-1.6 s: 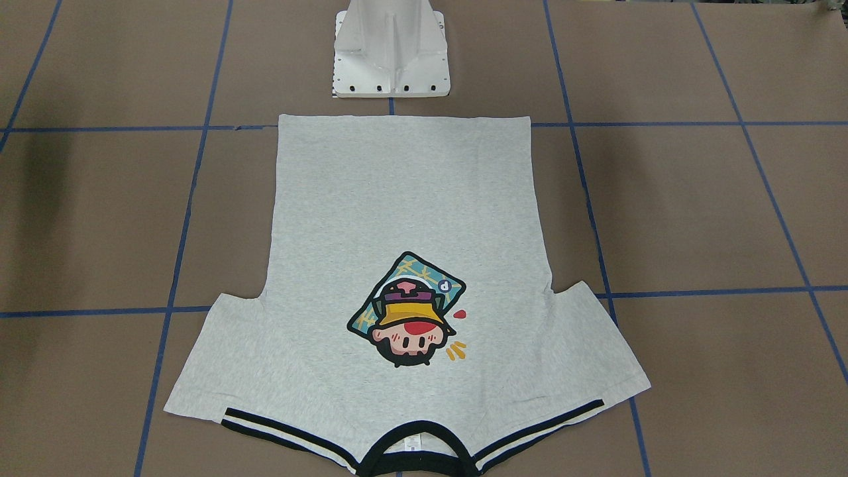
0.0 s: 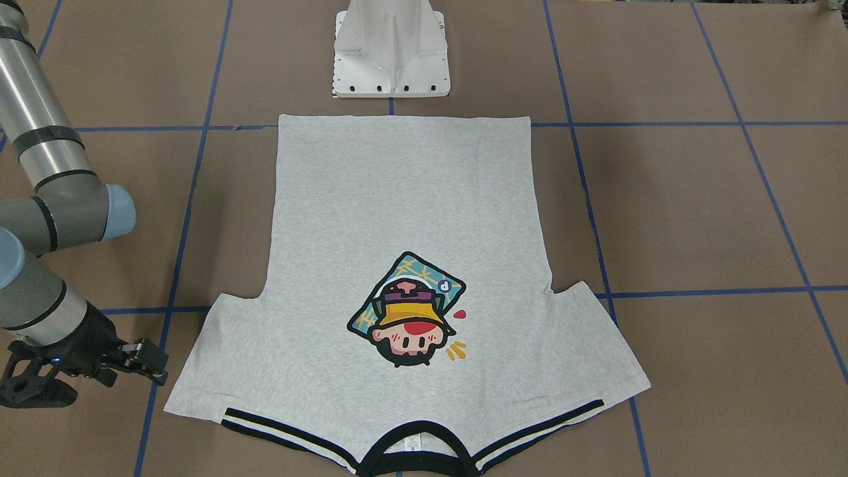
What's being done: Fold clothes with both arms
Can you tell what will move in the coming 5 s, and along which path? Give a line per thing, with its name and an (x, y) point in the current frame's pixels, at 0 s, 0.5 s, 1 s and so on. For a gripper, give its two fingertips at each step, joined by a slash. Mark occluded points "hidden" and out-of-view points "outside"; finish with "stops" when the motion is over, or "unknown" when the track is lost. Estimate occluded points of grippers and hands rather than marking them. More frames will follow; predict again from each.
robot's right gripper: (162, 380)/(114, 381) (179, 401)/(135, 399) (182, 416)/(143, 413) (185, 413)/(151, 410) (175, 412)/(163, 411) (181, 409)/(181, 409) (245, 373)/(244, 373) (305, 384)/(305, 384) (314, 405)/(314, 405) (319, 408)/(318, 407) (362, 392)/(321, 380)

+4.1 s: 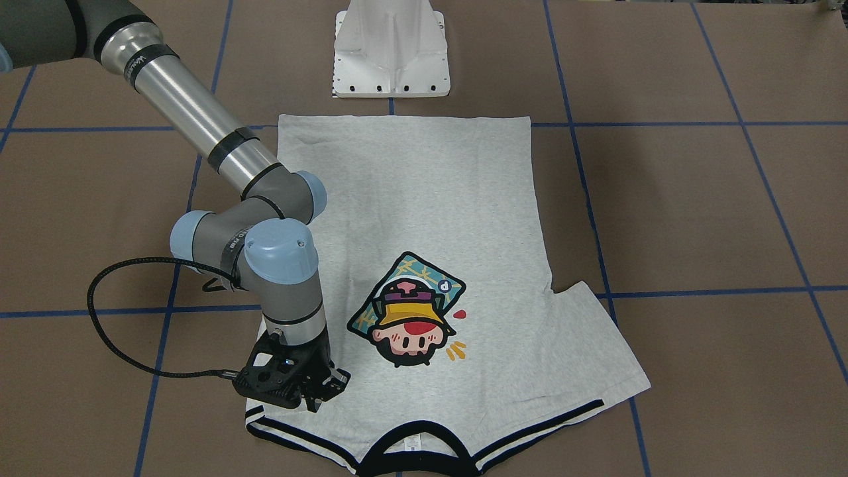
robot's left gripper: outside outside outside/(837, 202) (788, 249)/(742, 240) (723, 307)/(682, 303) (684, 355)/(644, 358) (660, 374)/(625, 378) (650, 374)/(622, 378) (639, 376)/(628, 378) (620, 376)/(619, 376) (554, 362)/(553, 363)
robot's right gripper: (315, 407)/(315, 407) (327, 409)/(318, 406) (365, 380)/(316, 365) (307, 313)/(255, 307) (222, 260)/(171, 260) (203, 250)/(151, 251) stops

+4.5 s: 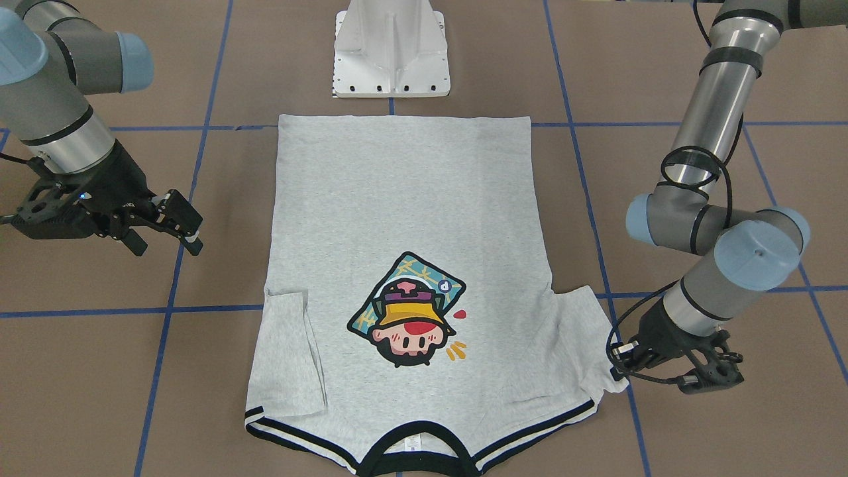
robot's left gripper: (617, 376)/(616, 376) (548, 362)/(547, 362) (513, 375)/(512, 376) (511, 388)/(509, 389) (521, 336)/(487, 340) (548, 253)/(510, 247) (565, 228)/(530, 221) (560, 224)/(526, 217) (559, 214)/(524, 205) (565, 213)/(531, 204) (575, 210)/(541, 202)
robot's right gripper: (198, 252)/(147, 253) (197, 253)/(146, 253) (196, 255)/(144, 255) (196, 255)/(145, 255) (200, 240)/(151, 237) (267, 186)/(227, 175) (297, 146)/(267, 130) (293, 132)/(268, 114) (293, 125)/(270, 106) stops

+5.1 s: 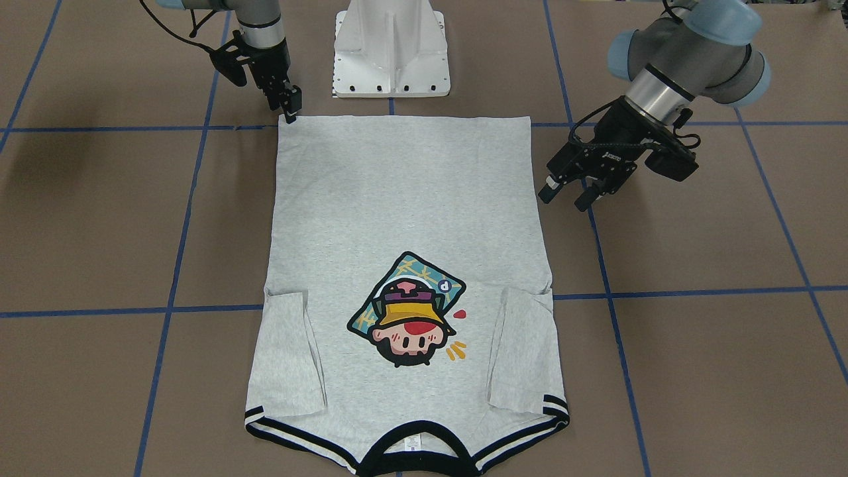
robot's left gripper: (576, 210)/(543, 202) (579, 210)/(545, 203) (581, 209)/(549, 201) (575, 194)/(545, 189) (567, 150)/(539, 149) (551, 130)/(523, 136) (540, 122)/(514, 130) (532, 120)/(509, 129) (529, 120)/(511, 127) (529, 120)/(512, 126) (521, 121)/(517, 122)
robot's right gripper: (291, 123)/(276, 110) (289, 123)/(279, 115) (285, 120)/(285, 120) (287, 115)/(287, 115) (290, 111)/(289, 111) stops

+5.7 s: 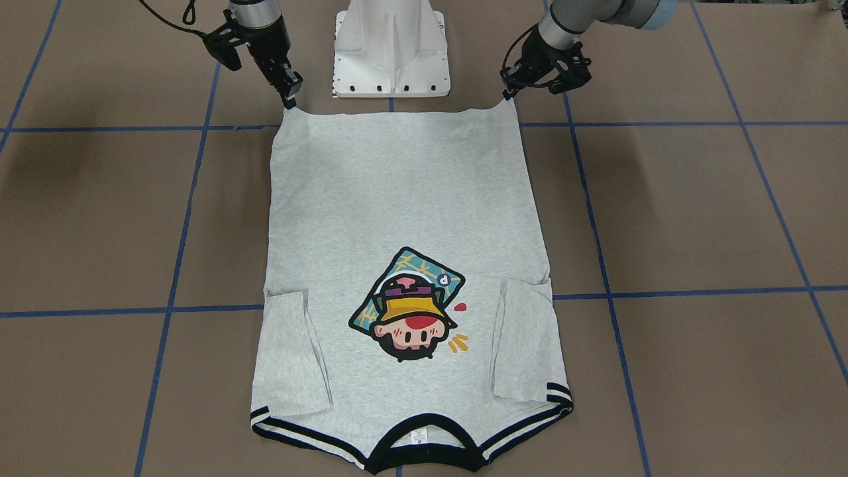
grey cartoon-print T-shirt: (407, 289) (402, 273) (399, 267) (400, 281) (400, 295) (400, 309) (400, 318) (399, 322) stops
robot's left gripper: (505, 100)/(504, 100) (500, 86)/(499, 86) (499, 85)/(498, 85) (504, 105)/(504, 105) (524, 177)/(523, 178) (554, 260)/(553, 260) (564, 316)/(562, 316) (565, 345)/(564, 345) (561, 356)/(560, 356) (572, 364)/(565, 367) (596, 373)/(583, 377)
robot's right gripper: (291, 108)/(291, 108) (277, 90)/(277, 90) (270, 80)/(270, 80) (268, 101)/(267, 101) (271, 166)/(271, 166) (246, 254)/(246, 253) (237, 314)/(237, 314) (231, 353)/(231, 352) (225, 368)/(225, 368) (233, 376)/(233, 375) (238, 387)/(233, 382)

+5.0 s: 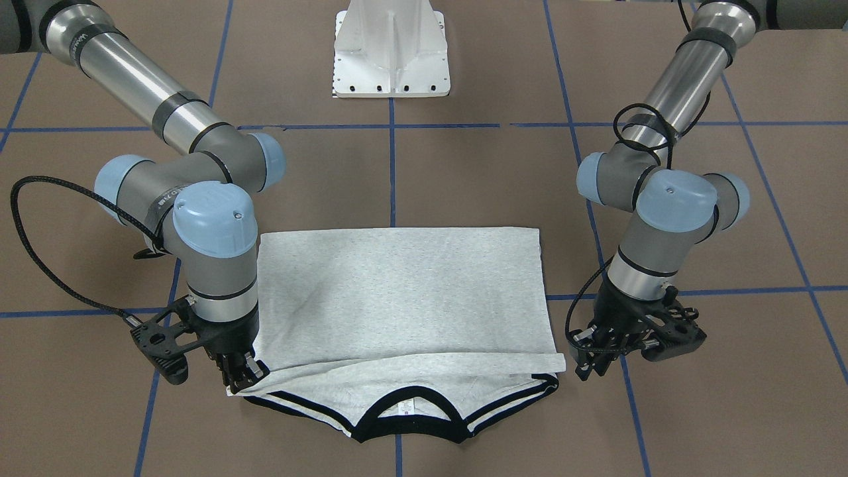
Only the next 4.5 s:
grey cartoon-print T-shirt: (400, 329) (400, 330) (400, 330) (400, 330) (400, 330) (400, 330) (386, 301) (370, 269) (356, 238) (348, 210)
robot's left gripper: (595, 373)/(583, 376) (606, 372)/(580, 379) (608, 371)/(581, 378) (608, 370)/(582, 377) (609, 370)/(582, 377) (608, 370)/(582, 377) (608, 370)/(581, 377) (596, 360)/(569, 365) (572, 307)/(547, 310) (549, 238)/(527, 241)
robot's right gripper: (236, 386)/(233, 383) (254, 351)/(236, 333) (265, 273)/(246, 256) (274, 253)/(255, 235) (281, 247)/(261, 230) (279, 245)/(263, 231) (274, 235)/(273, 234) (269, 177)/(268, 176) (290, 86)/(289, 85) (296, 64)/(281, 54)

